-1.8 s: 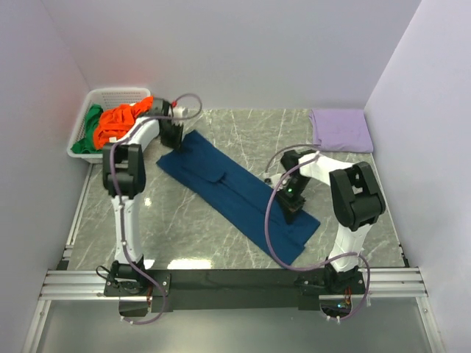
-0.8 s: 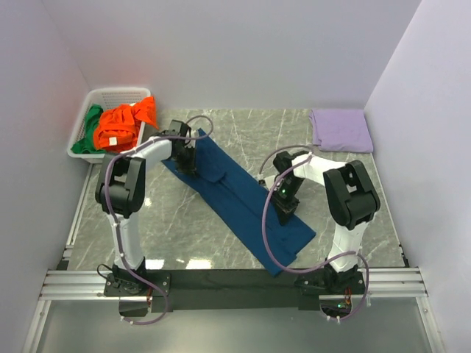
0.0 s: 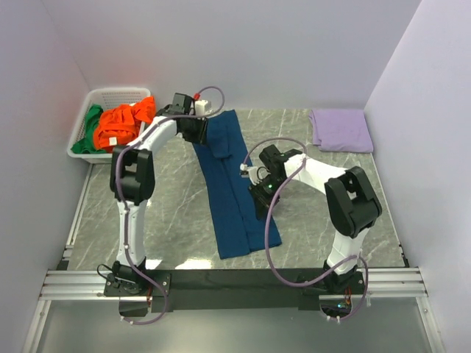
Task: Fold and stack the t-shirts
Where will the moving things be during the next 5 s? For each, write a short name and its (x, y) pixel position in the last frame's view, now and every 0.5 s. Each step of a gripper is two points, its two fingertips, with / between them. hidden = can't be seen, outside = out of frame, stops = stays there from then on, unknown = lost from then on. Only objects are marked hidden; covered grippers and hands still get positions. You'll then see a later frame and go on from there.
blue t-shirt with white print: (235, 187) (233, 189) (230, 178) (230, 174) (230, 174) (230, 174) (230, 174) (230, 174) (230, 175) (229, 170) (229, 162)
robot's left gripper: (203, 144)/(208, 145) (207, 162)/(210, 162) (212, 147)/(215, 147) (207, 142)/(216, 145) (183, 162)/(190, 176) (196, 229)/(194, 244) (207, 229)/(204, 241) (209, 230)/(209, 231) (209, 239)/(209, 239) (206, 207)/(206, 207) (206, 180)/(206, 180)
robot's right gripper: (257, 219)/(258, 218) (250, 229)/(250, 229) (245, 216)/(245, 216) (246, 212)/(248, 212) (267, 214)/(269, 210) (270, 242)/(269, 233) (260, 235)/(258, 228) (256, 232)/(256, 232) (259, 242)/(259, 242) (258, 214)/(258, 214) (255, 182)/(255, 182)

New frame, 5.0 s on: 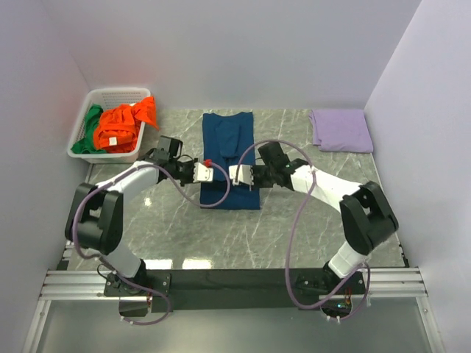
robot's left gripper: (206, 178)/(206, 178) (206, 162)/(206, 162) (200, 148)/(202, 158) (204, 162)/(207, 167) (208, 167)/(212, 169) (207, 148)/(212, 150) (195, 150)/(201, 152) (191, 176)/(195, 187) (205, 191)/(203, 204) (207, 193)/(206, 198) (205, 197)/(205, 197)
robot's right gripper: (255, 180)/(255, 180) (252, 166)/(252, 166) (256, 161)/(257, 154) (246, 167)/(246, 167) (239, 172)/(239, 172) (241, 160)/(241, 160) (243, 161)/(246, 160) (253, 181)/(256, 175) (256, 200)/(257, 192) (253, 197)/(253, 196) (254, 200)/(254, 200)

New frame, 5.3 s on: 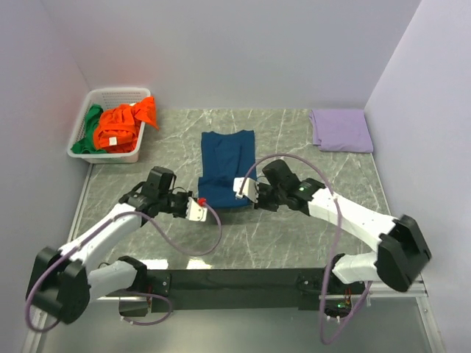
blue t-shirt with white print: (228, 170) (233, 202) (233, 205) (231, 202) (231, 206) (230, 214) (230, 214) (230, 214) (230, 211) (230, 207) (230, 204)
robot's left gripper: (203, 207)/(203, 207) (197, 227)/(197, 227) (206, 192)/(206, 192) (207, 186)/(207, 186) (205, 203)/(205, 203) (206, 181)/(207, 186) (227, 190)/(226, 198) (229, 200)/(229, 201) (233, 185)/(233, 185) stops
robot's right gripper: (257, 203)/(257, 203) (263, 225)/(263, 225) (265, 202)/(265, 202) (257, 189)/(257, 189) (257, 208)/(257, 208) (253, 190)/(255, 186) (239, 182)/(241, 181) (231, 187)/(234, 187) (229, 190)/(230, 190) (230, 187)/(232, 187) (234, 178)/(236, 178)

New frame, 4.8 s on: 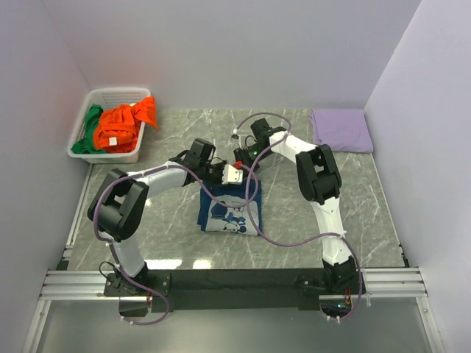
blue t-shirt with white print: (230, 206) (230, 201) (230, 194) (230, 194) (230, 194) (229, 194) (229, 193) (230, 191) (229, 190) (229, 188) (227, 180)
robot's left gripper: (232, 182)/(232, 182) (231, 175)/(231, 175) (228, 175)/(228, 175) (217, 152)/(219, 159) (207, 163)/(212, 167) (208, 173)/(210, 174) (208, 173)/(208, 173) (206, 169)/(206, 169) (190, 153)/(194, 153) (215, 175)/(217, 174) (204, 160)/(207, 158)
robot's right gripper: (234, 181)/(236, 180) (232, 179)/(234, 179) (233, 177)/(235, 176) (256, 148)/(262, 146) (248, 167)/(254, 166) (247, 171)/(251, 171) (248, 167)/(248, 167) (246, 170)/(246, 170) (246, 154)/(255, 152) (231, 172)/(234, 173) (241, 163)/(245, 164)

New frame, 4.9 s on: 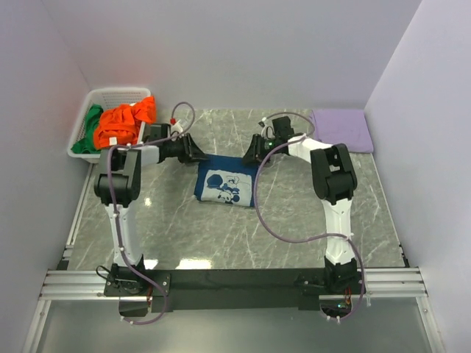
blue t-shirt with white print: (227, 180) (227, 180) (227, 180) (227, 179) (227, 179) (227, 179) (227, 179) (228, 179) (232, 178) (235, 177) (237, 175)
robot's left gripper: (206, 159)/(208, 158) (217, 183)/(220, 182) (205, 185)/(207, 184) (215, 196)/(217, 194) (202, 189)/(204, 188) (232, 181)/(234, 188) (245, 201)/(244, 209) (249, 196)/(249, 196) (257, 182)/(257, 182) stops
robot's right gripper: (240, 163)/(243, 164) (228, 186)/(231, 187) (241, 187)/(244, 189) (230, 204)/(233, 206) (245, 197)/(248, 199) (264, 177)/(277, 180) (279, 183)/(291, 192) (274, 179)/(285, 190) (261, 167)/(268, 182) (252, 163)/(257, 175) (249, 164)/(252, 172)

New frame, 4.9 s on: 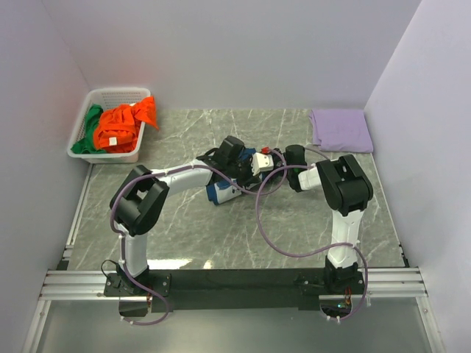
blue t-shirt with white print: (236, 176) (242, 169) (280, 145) (302, 127) (312, 122) (319, 118) (327, 115) (335, 121) (339, 129) stops
robot's left gripper: (260, 182)/(260, 182) (251, 177)/(253, 184) (214, 161)/(224, 174) (205, 173)/(217, 185) stops
robot's right gripper: (249, 164)/(252, 172) (258, 161)/(258, 161) (293, 126)/(293, 126) (312, 113)/(312, 113) (319, 107)/(319, 107) (321, 102)/(321, 102) (328, 99)/(328, 99) (345, 102)/(345, 102) (351, 116)/(351, 116) (353, 123)/(355, 123) (357, 118)/(369, 115)

